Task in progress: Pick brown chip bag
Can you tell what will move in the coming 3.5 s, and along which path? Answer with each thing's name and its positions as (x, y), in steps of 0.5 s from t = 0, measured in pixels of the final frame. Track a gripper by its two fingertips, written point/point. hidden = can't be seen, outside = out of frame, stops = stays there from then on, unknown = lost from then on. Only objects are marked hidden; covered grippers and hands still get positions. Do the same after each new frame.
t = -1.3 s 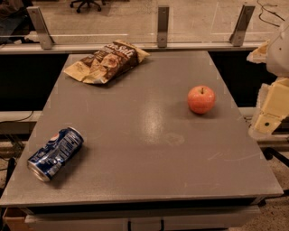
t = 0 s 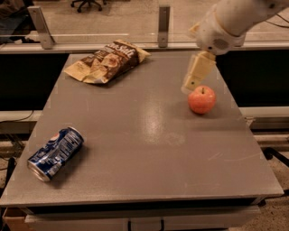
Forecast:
brown chip bag: (107, 62) (107, 62) (107, 62) (107, 62) (107, 62) (106, 61) (104, 60) (108, 50)
robot gripper: (186, 92)/(189, 33) (159, 83)/(163, 30) (133, 75)/(138, 28) (119, 77)/(127, 36) (112, 81)/(120, 45) (112, 77)/(117, 54) (113, 70)/(116, 55) (117, 52)/(119, 43)

